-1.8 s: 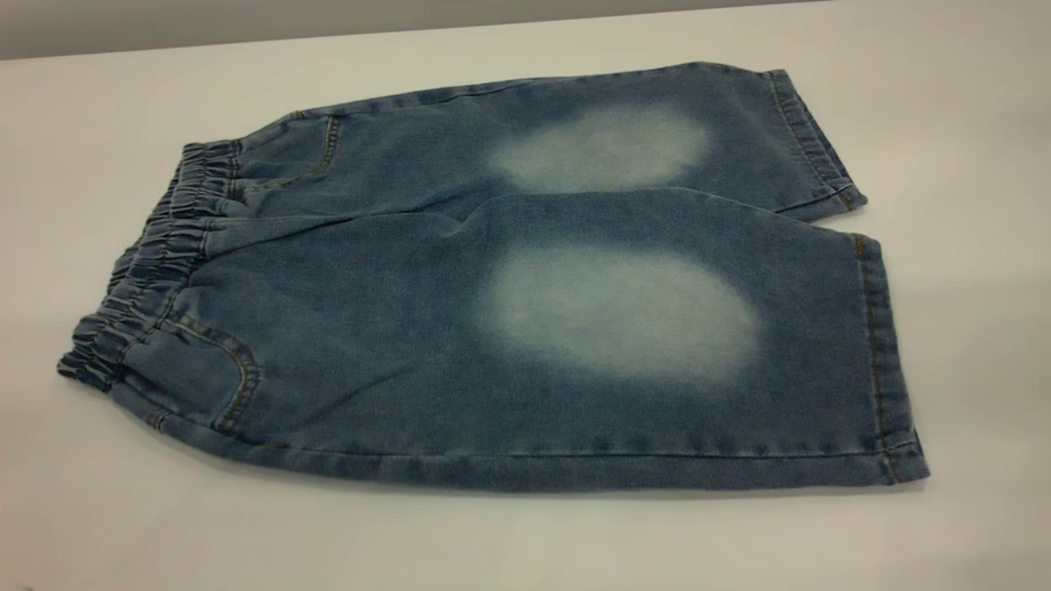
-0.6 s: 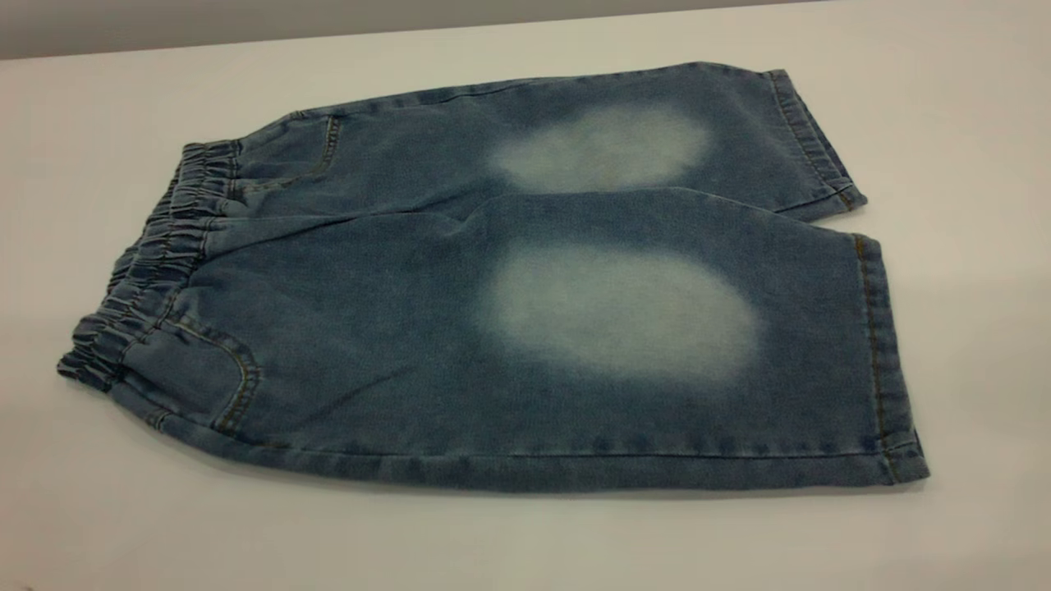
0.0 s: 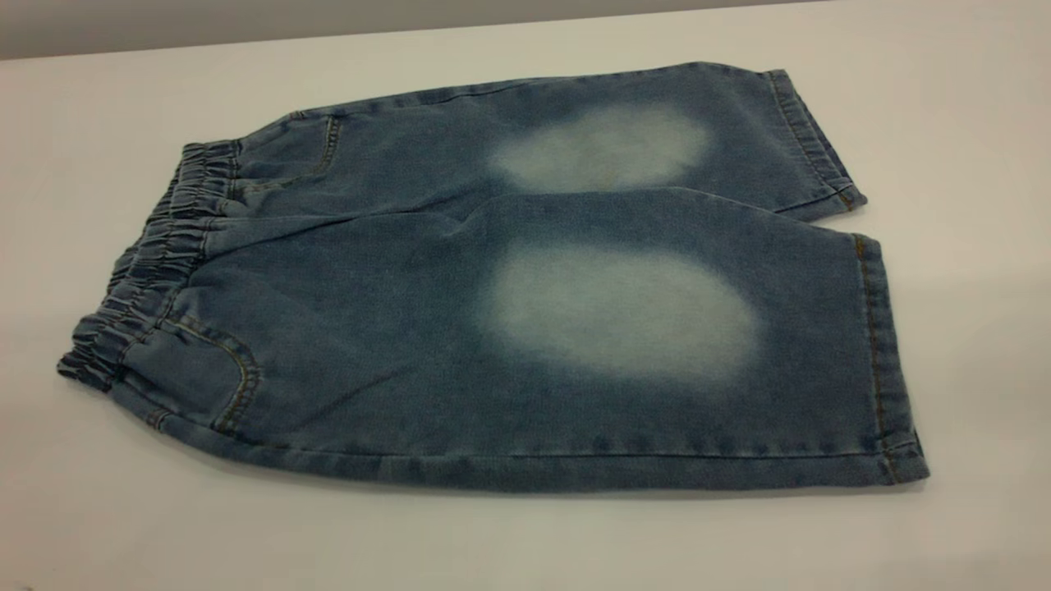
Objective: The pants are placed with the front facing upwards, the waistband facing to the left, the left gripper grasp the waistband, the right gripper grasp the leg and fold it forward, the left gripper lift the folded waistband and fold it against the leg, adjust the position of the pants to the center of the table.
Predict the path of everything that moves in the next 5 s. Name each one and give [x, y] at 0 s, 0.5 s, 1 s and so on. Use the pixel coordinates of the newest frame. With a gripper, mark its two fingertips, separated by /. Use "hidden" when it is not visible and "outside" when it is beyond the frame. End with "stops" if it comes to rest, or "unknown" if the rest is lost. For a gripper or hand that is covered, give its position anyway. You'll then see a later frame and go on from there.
left gripper: outside outside outside outside outside [71, 287]/[0, 341] [95, 306]/[47, 346] [126, 330]/[106, 352] [147, 324]/[140, 338] [161, 297]/[154, 310] [174, 269]/[169, 281]

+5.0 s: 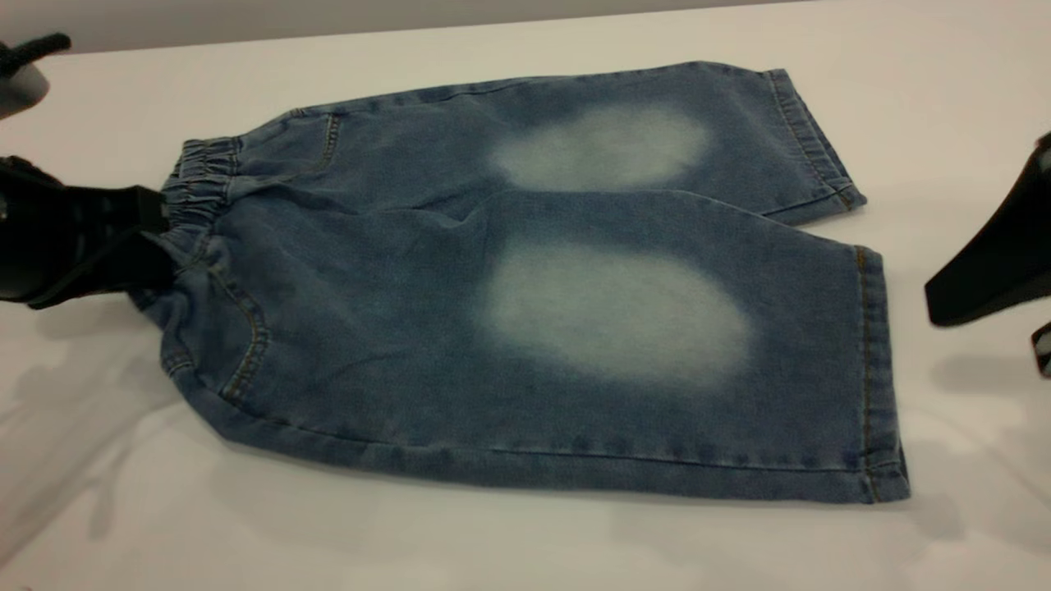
blue denim pants: [525, 286] [533, 286] [534, 286] [534, 286] [534, 286] [533, 286] [536, 277] [545, 249] [543, 204] [540, 159] [534, 120]
left gripper: [174, 269]/[169, 281] [206, 255]/[201, 267] [207, 254]/[202, 266] [207, 254]/[202, 266] [207, 254]/[202, 266] [209, 253]/[204, 264] [216, 237]/[211, 249] [234, 190]/[229, 203] [236, 130]/[231, 143] [238, 70]/[233, 83] [221, 23]/[216, 36]
right gripper: [931, 305]/[1038, 353] [866, 402]/[962, 451] [836, 430]/[925, 477] [823, 433]/[908, 480] [810, 424]/[895, 473] [819, 448]/[873, 480] [834, 424]/[858, 440] [842, 295]/[860, 309] outside outside outside

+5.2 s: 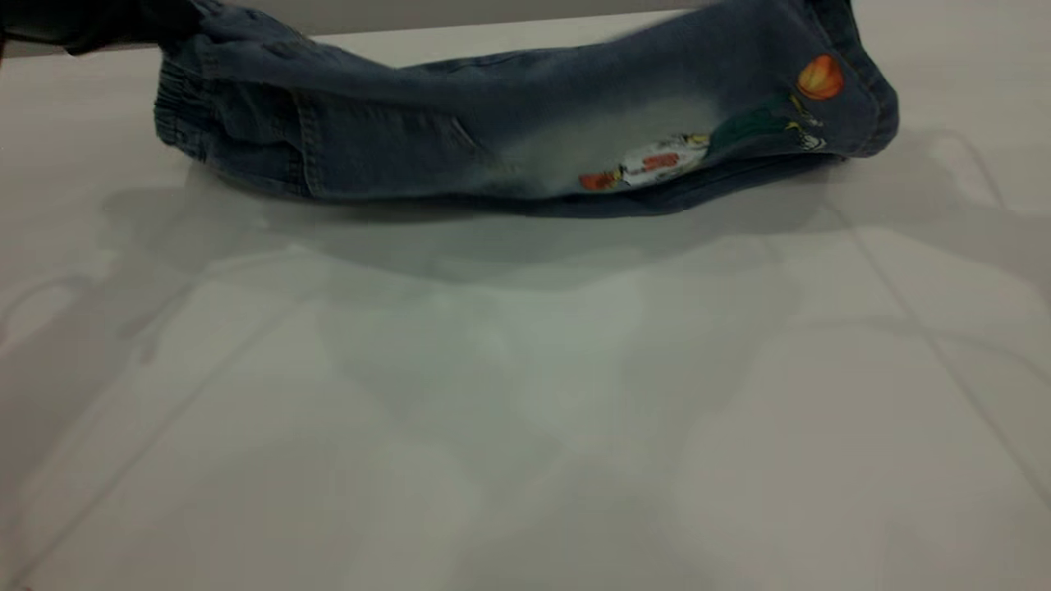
blue denim pants: [529, 112] [509, 79] [501, 79] [503, 79] [505, 79] [506, 82] [505, 85] [501, 87] stops
left gripper: [202, 16]/[197, 30] outside outside outside outside [257, 9]/[250, 19] [263, 26]/[253, 38] [268, 19]/[233, 46] [264, 10]/[227, 38] outside outside
right gripper: outside outside [782, 0]/[792, 7] outside outside [778, 5]/[790, 13] [787, 2]/[803, 11] [770, 7]/[828, 18] outside [754, 0]/[777, 3] [746, 0]/[769, 4]

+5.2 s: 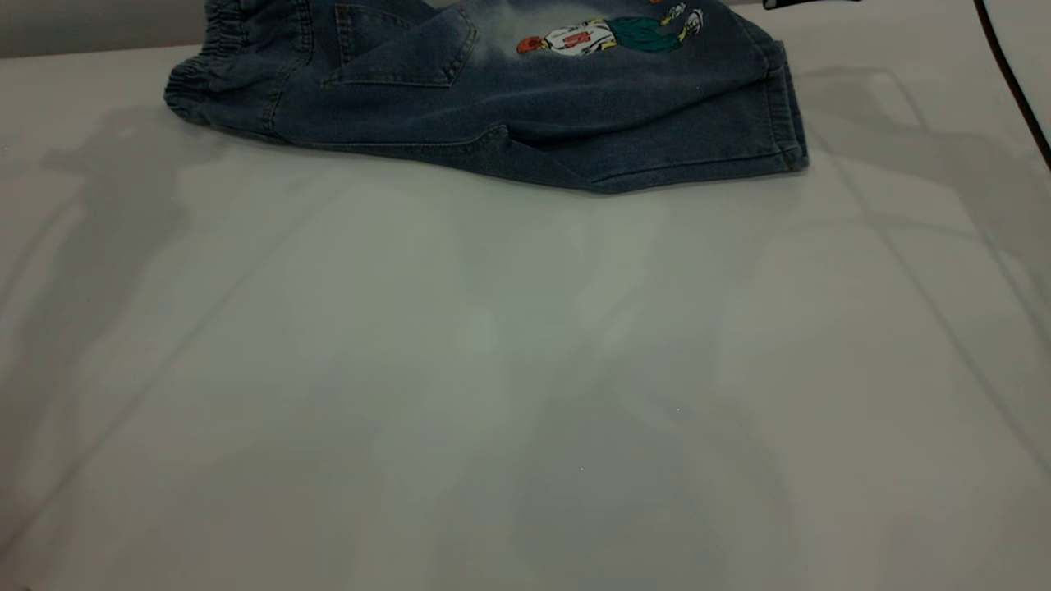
blue denim pants: [496, 84] [496, 84] [496, 84] [496, 84] [496, 84] [506, 82] [509, 82] [509, 82] [524, 80] [544, 77] [557, 77]
left gripper: outside outside [105, 13]/[67, 23] [107, 13]/[55, 25] [155, 65]/[96, 87] [215, 78]/[160, 100] [227, 71]/[199, 86] [228, 68]/[210, 81] [245, 48]/[230, 60] [266, 23]/[254, 34] [282, 5]/[273, 15]
right gripper: [742, 0]/[765, 5] [737, 0]/[759, 6] [732, 0]/[754, 6] [731, 0]/[753, 7] [728, 0]/[750, 7] [721, 0]/[742, 7] [719, 0]/[742, 7] [719, 0]/[742, 7] outside outside outside

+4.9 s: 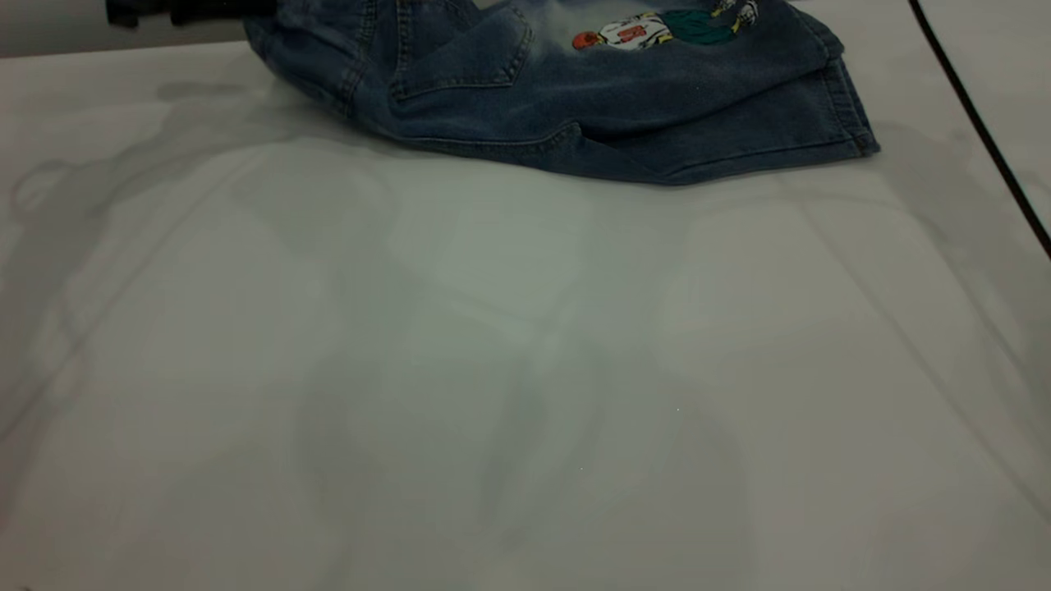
blue denim pants: [558, 76] [552, 83] [545, 91] [539, 98] [541, 105] [542, 107] [548, 107] [559, 105] [577, 105] [592, 106] [599, 109]
right gripper: outside outside outside [466, 159]/[524, 161] [434, 143]/[480, 142] [527, 69]/[585, 68] [657, 100]/[714, 87] [677, 126]/[731, 105] [688, 108]/[743, 88] outside outside

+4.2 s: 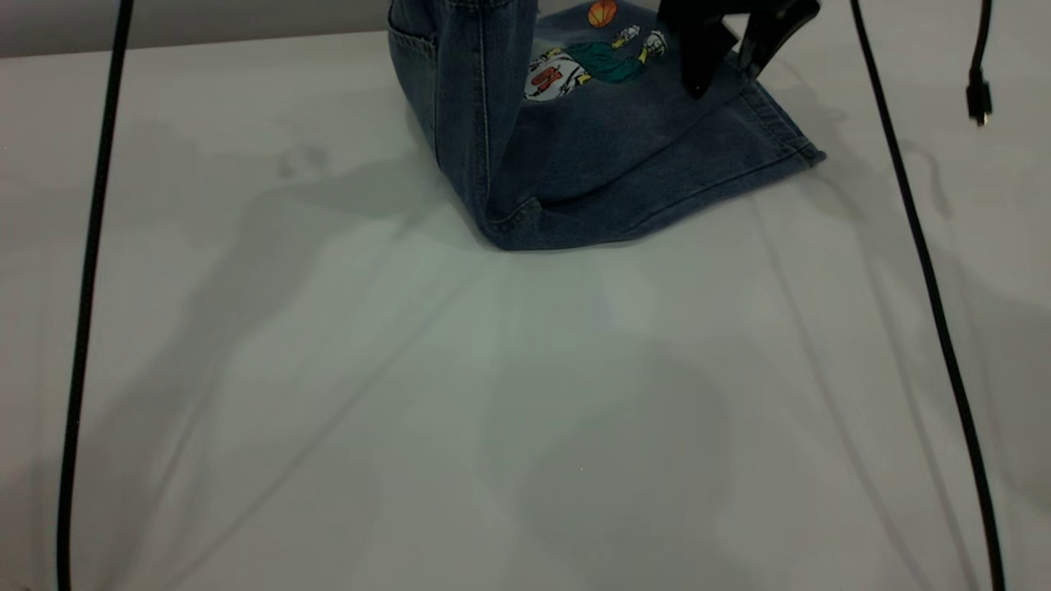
blue denim pants: [588, 105] [595, 107] [602, 110] [608, 113] stops

